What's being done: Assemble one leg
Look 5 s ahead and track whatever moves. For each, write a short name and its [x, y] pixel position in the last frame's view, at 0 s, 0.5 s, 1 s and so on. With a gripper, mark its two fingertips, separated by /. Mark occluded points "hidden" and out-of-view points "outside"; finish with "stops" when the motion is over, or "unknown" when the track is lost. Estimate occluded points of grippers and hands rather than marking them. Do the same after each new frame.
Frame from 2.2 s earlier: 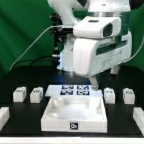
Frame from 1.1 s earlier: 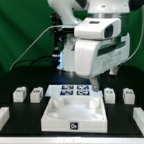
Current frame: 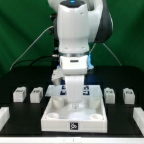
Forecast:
white square tabletop: [74, 115] [76, 116] [77, 118] [81, 119] [107, 122] [109, 123] stops
gripper: [75, 108]/[75, 99] [75, 104]/[75, 103] [75, 104]/[75, 103] [80, 105]/[80, 105] [103, 111]/[103, 110] [103, 112]/[102, 111] [104, 116]/[101, 106] [104, 117]/[101, 106] [105, 107]/[108, 98] [115, 99]/[128, 92] [119, 97]/[140, 93]

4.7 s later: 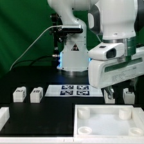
white table leg with tags: [129, 96] [129, 96] [129, 96] [129, 96] [129, 96] [130, 96] [130, 95] [127, 86] [124, 80] [123, 84] [126, 90]
gripper: [114, 98]/[131, 92] [120, 96]/[140, 93] [122, 91]/[142, 90] [120, 95]/[140, 94] [121, 97]/[141, 96] [127, 97]/[136, 96] [127, 97]/[136, 96] [121, 89]/[131, 87] [119, 80]/[130, 78] [120, 80]/[133, 77] [117, 80]/[130, 78]

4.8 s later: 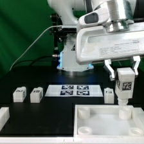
white table leg with tags: [125, 86] [129, 96] [132, 107] [135, 113] [138, 115] stops
gripper: [118, 79]/[131, 78] [117, 84]/[130, 82] [125, 100]/[139, 98] [130, 105]/[143, 103] [130, 110]/[143, 108] [130, 110]/[143, 108] [122, 113]/outside [122, 113]/outside [122, 110]/outside [126, 110]/outside [130, 111]/outside

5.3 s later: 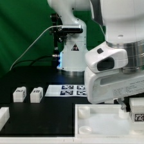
white table leg with tags: [138, 116] [137, 116] [135, 116] [134, 116] [134, 116] [134, 116] [133, 117] [134, 117] [135, 117] stops
gripper: [130, 111]/[143, 107] [132, 111]/outside [138, 109]/outside [139, 109]/outside [121, 110]/outside [117, 114]/outside [127, 111]/[140, 111] [138, 111]/[143, 116] [135, 109]/outside [125, 111]/outside [116, 116]/outside

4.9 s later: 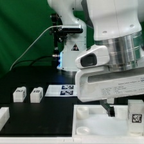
gripper: [115, 116]/outside [125, 114]/[140, 114] [128, 113]/[137, 116] [135, 111]/[137, 116] [130, 107]/outside [122, 114]/outside [128, 114]/outside [131, 112]/[142, 116] [138, 112]/[138, 118] [133, 109]/[141, 121] [124, 110]/outside

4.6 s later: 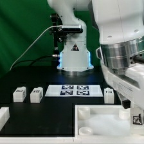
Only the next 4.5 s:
white square tabletop: [110, 123] [110, 123] [110, 123] [110, 123] [110, 123] [110, 123] [110, 123] [110, 123] [109, 122] [109, 120]
gripper: [129, 109]/[143, 121] [123, 111]/outside [126, 120]/outside [131, 119]/[142, 123] [138, 118]/[136, 123] [136, 110]/[142, 121] [129, 111]/outside [128, 112]/outside [136, 112]/outside [142, 113]/[141, 120]

